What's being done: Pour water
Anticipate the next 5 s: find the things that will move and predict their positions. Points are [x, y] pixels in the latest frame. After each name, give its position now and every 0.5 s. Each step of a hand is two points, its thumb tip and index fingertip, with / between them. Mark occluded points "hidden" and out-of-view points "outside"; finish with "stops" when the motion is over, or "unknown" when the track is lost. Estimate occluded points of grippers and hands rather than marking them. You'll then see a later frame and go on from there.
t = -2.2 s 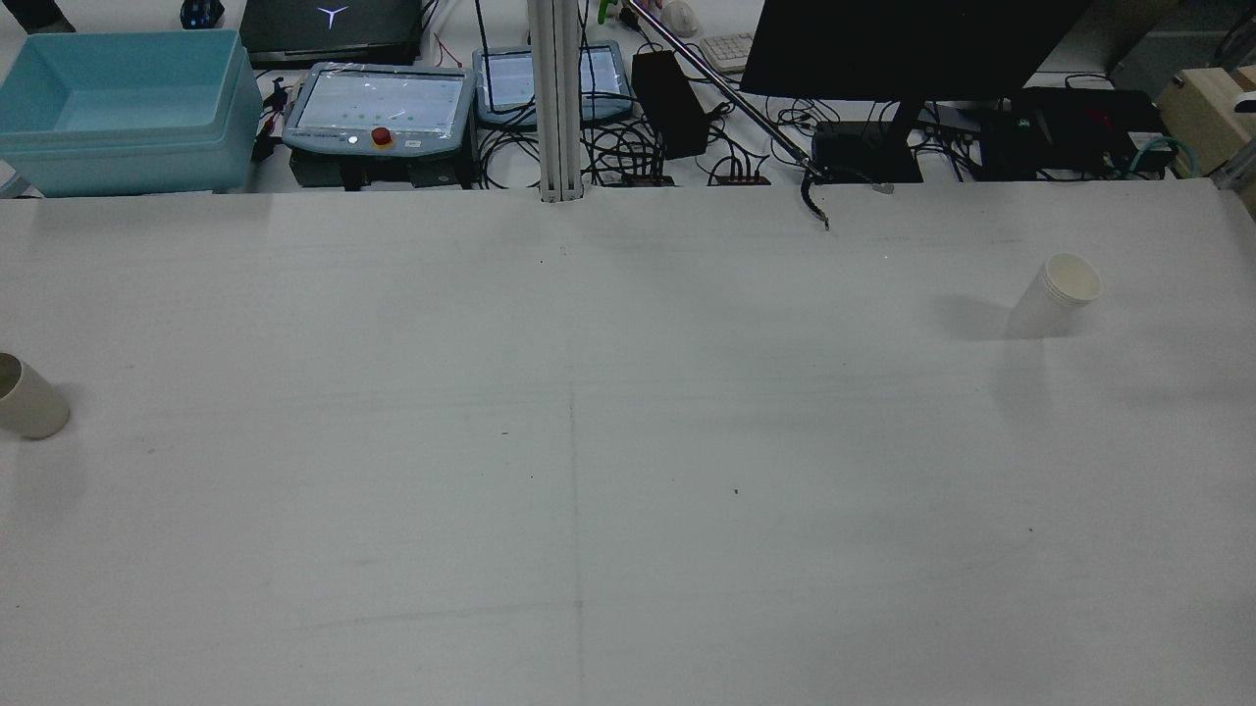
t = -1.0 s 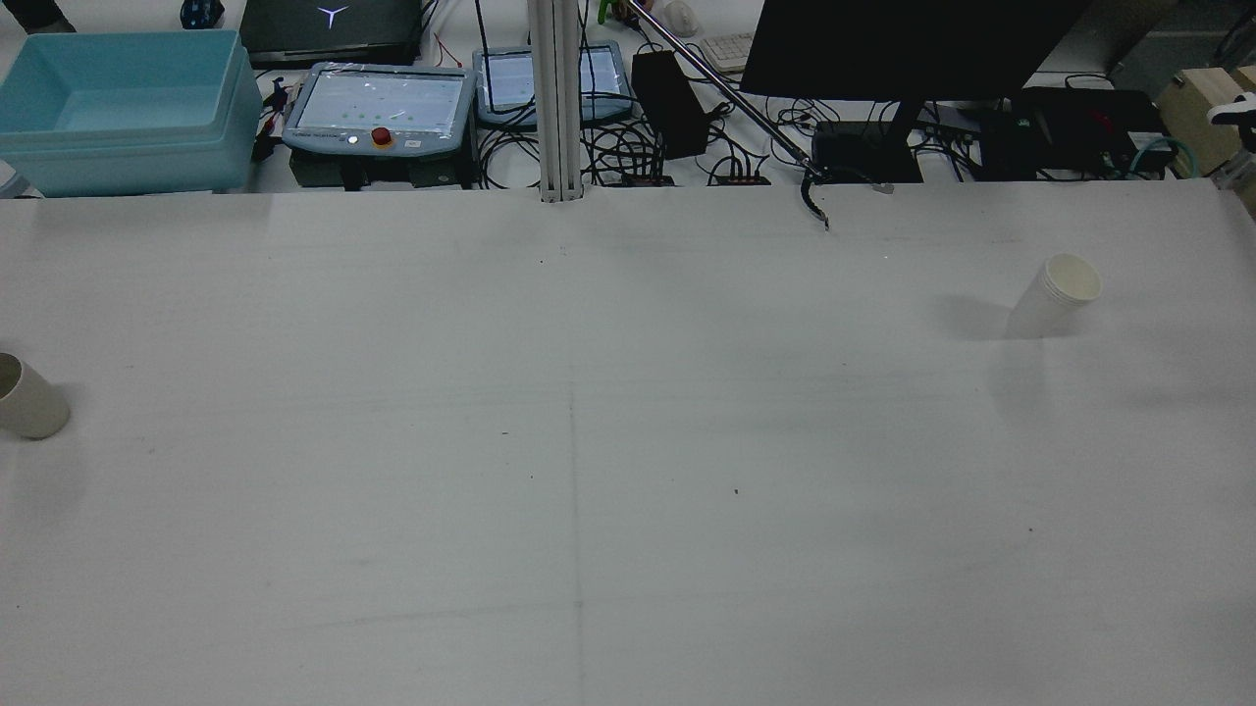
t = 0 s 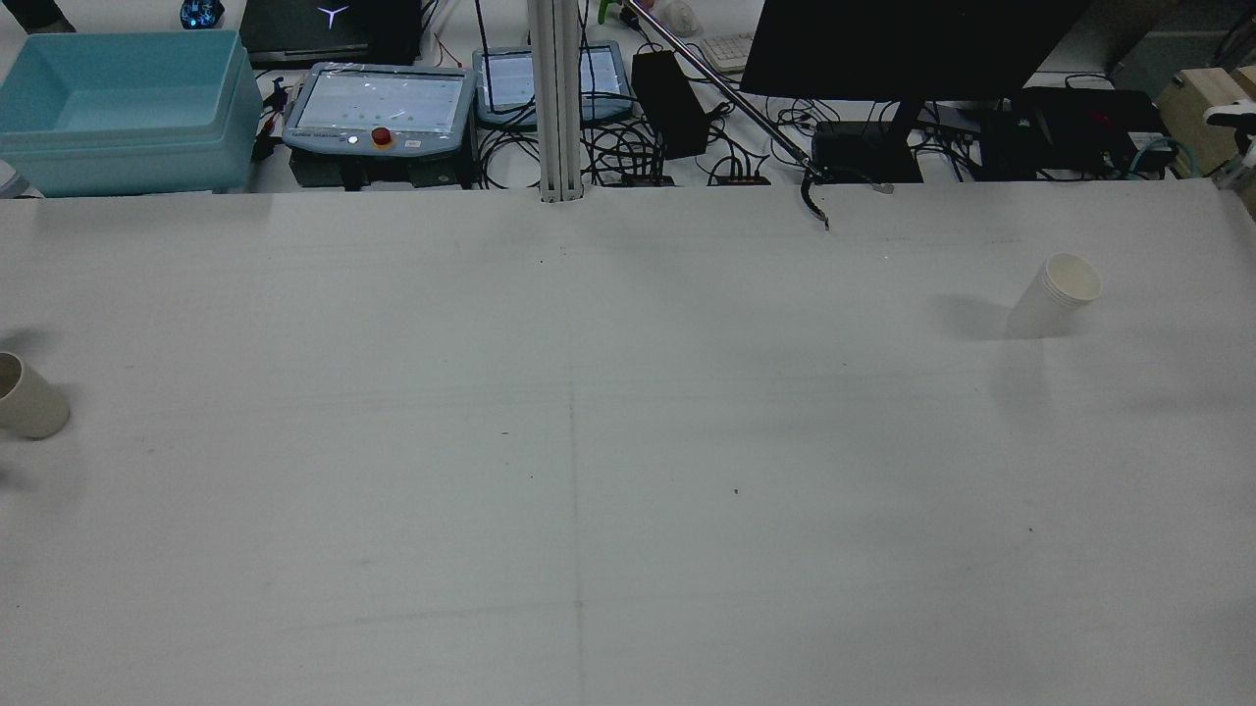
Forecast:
beige cup: [23, 396] [32, 393] [36, 388] [39, 383] [46, 370] [58, 347] [61, 339] [61, 333] stops
left robot hand: outside [10, 461]/[47, 298] [29, 446]/[63, 300] [51, 429]/[81, 303] [72, 405]/[99, 294] [88, 376]/[115, 272] [91, 368]/[119, 264] [93, 362]/[118, 257] [94, 355]/[117, 248] stops
right robot hand: [1203, 118]/[1254, 45] [1210, 126]/[1254, 52] [1216, 132]/[1254, 57] [1223, 136]/[1254, 62] [1236, 207]/[1254, 130] [1246, 328]/[1231, 252] [1192, 309]/[1155, 247] [1131, 322]/[1097, 253] [1094, 323]/[1064, 247] [1073, 321]/[1044, 246] [1037, 312]/[1013, 257]

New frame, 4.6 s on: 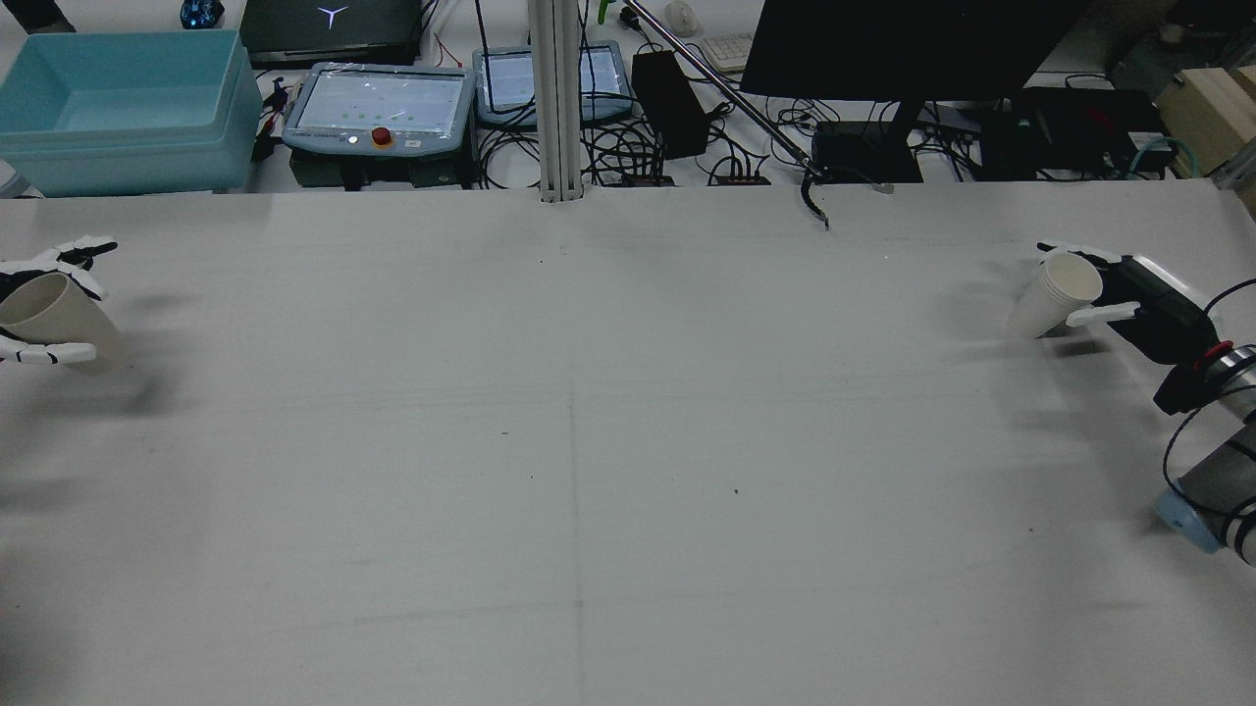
beige cup: [61, 324] [56, 326] [64, 315] [128, 286] [303, 281] [497, 319] [519, 310] [520, 306] [492, 286] [336, 269] [195, 297]
white cup: [1054, 296] [1037, 286] [1031, 248] [1046, 151] [1060, 59] hidden [687, 102] [696, 140] [803, 143] [1037, 103] [1135, 152]
left robot hand: [94, 353]/[116, 245] [88, 357]/[110, 248] [96, 347]/[120, 237] [162, 321]/[190, 205] [335, 326]/[367, 200] [523, 374]/[562, 245] [545, 364]/[584, 236] [546, 356]/[586, 229] [520, 331]/[557, 203] [364, 312]/[407, 181] [214, 325]/[250, 203]
right robot hand: [1068, 320]/[1038, 245] [1026, 309]/[1004, 261] [1003, 269]/[990, 235] [1010, 170]/[1007, 130] [1017, 76]/[1017, 35] outside [667, 184]/[616, 75] [681, 214]/[632, 118] [772, 208]/[749, 128] [986, 148]/[985, 95] [1088, 182]/[1085, 144]

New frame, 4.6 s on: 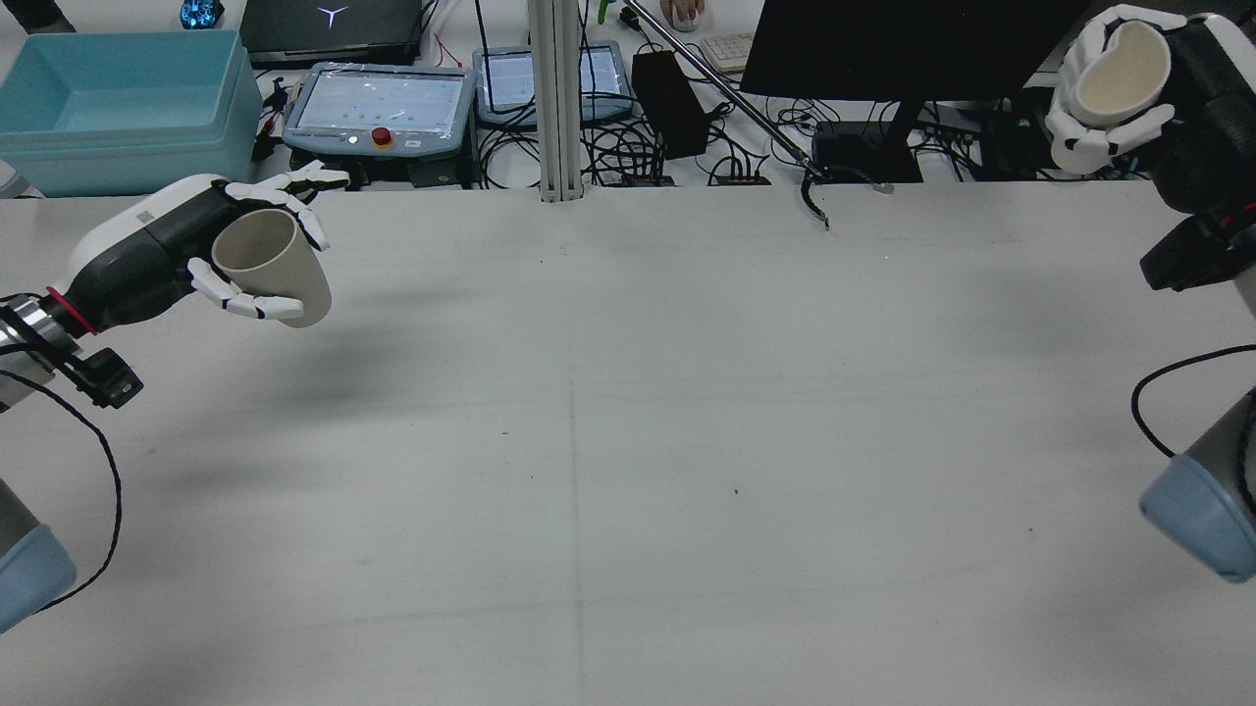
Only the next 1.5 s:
beige cup: [273, 267] [164, 309] [55, 352] hidden
white cup: [1111, 92] [1145, 176] [1179, 259] [1197, 300]
left robot hand: [300, 310]/[347, 178] [180, 330]/[212, 213] [59, 351]/[76, 248] outside
right robot hand: [1058, 129]/[1058, 86] [1100, 203]/[1096, 167] [1143, 277]/[1133, 247] [1165, 312]/[1155, 283]

